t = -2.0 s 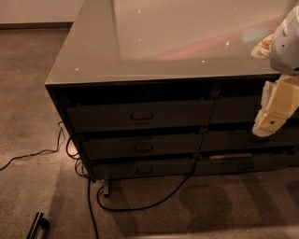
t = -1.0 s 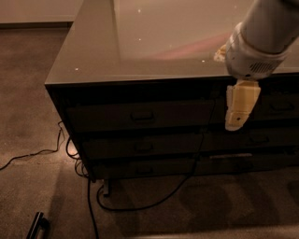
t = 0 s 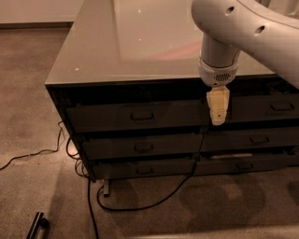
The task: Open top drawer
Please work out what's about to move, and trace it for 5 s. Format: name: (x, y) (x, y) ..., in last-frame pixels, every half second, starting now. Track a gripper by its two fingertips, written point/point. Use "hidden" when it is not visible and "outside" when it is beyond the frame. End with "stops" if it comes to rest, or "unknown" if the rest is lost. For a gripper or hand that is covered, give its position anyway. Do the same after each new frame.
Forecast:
yellow two-finger gripper: (206, 67)/(217, 124) (198, 68)/(213, 122) (186, 72)/(207, 121) (185, 82)/(208, 129) (182, 90)/(206, 137) (176, 92)/(202, 137) (174, 92)/(201, 138) (158, 94)/(185, 137) (146, 101)/(174, 141) (151, 98)/(177, 138) (156, 96)/(179, 135)

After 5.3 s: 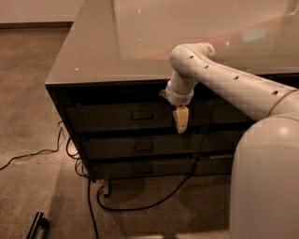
dark gray drawer: (141, 114) (141, 114) (141, 114) (141, 115) (141, 116) (141, 117) (141, 118) (141, 120) stops
yellow two-finger gripper: (160, 94)/(181, 133) (159, 97)/(181, 135) (158, 99)/(180, 137) (158, 102)/(179, 137) (161, 107)/(174, 131) (164, 113)/(170, 125) (165, 115)/(171, 126) (164, 116)/(174, 132) (164, 116)/(176, 137) (154, 102)/(179, 139) (152, 100)/(178, 139)

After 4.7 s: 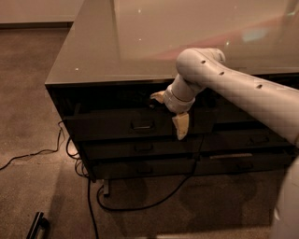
dark gray drawer: (141, 121) (141, 121) (141, 121) (141, 123) (142, 127) stops
green chip bag: (141, 95) (141, 95) (141, 96) (141, 97) (141, 101) (141, 100) (141, 99) (141, 101) stops
yellow two-finger gripper: (151, 97)/(180, 139) (153, 101)/(177, 138) (154, 105)/(174, 137) (158, 111)/(171, 136) (164, 118)/(171, 135) (164, 117)/(171, 134) (163, 115)/(171, 133) (160, 116)/(177, 145) (167, 118)/(186, 155) (178, 139)/(190, 166) (174, 130)/(197, 176)

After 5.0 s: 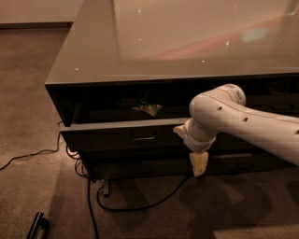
dark gray drawer: (142, 127) (142, 127) (142, 127) (142, 128) (142, 129) (142, 130) (142, 132) (142, 134) (143, 136) (143, 137) (143, 138)
green chip bag: (141, 102) (141, 102) (141, 102) (141, 103) (141, 104) (142, 106) (142, 108) (142, 110) (143, 113) (143, 115) (143, 116)
yellow two-finger gripper: (174, 130)/(197, 176) (168, 123)/(192, 169) (162, 117)/(188, 162) (164, 121)/(182, 155) (165, 124)/(177, 148) (167, 128)/(174, 144) (168, 131)/(175, 147) (170, 127)/(186, 160) (168, 128)/(192, 173) (171, 132)/(193, 179) (176, 136)/(198, 186)

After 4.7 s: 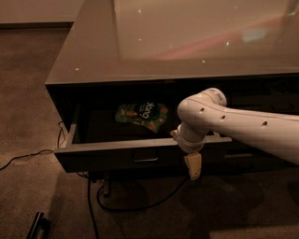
yellow two-finger gripper: (171, 134)/(194, 180) (178, 138)/(199, 188) (184, 134)/(204, 189) (190, 129)/(206, 180) (195, 131)/(201, 159) (197, 128)/(201, 145) (199, 126)/(200, 130) (189, 126)/(190, 131) (180, 129)/(182, 134) (177, 134)/(179, 138) (174, 138)/(176, 143)

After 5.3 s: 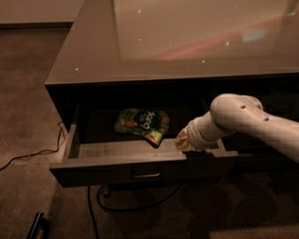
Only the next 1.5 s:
dark gray drawer: (143, 145) (144, 152) (144, 157) (144, 158)
green chip bag: (143, 125) (144, 133) (144, 141) (144, 141)
yellow two-finger gripper: (177, 143)/(179, 148) (181, 155)/(184, 160) (184, 163)/(187, 169) (185, 164)/(188, 170)

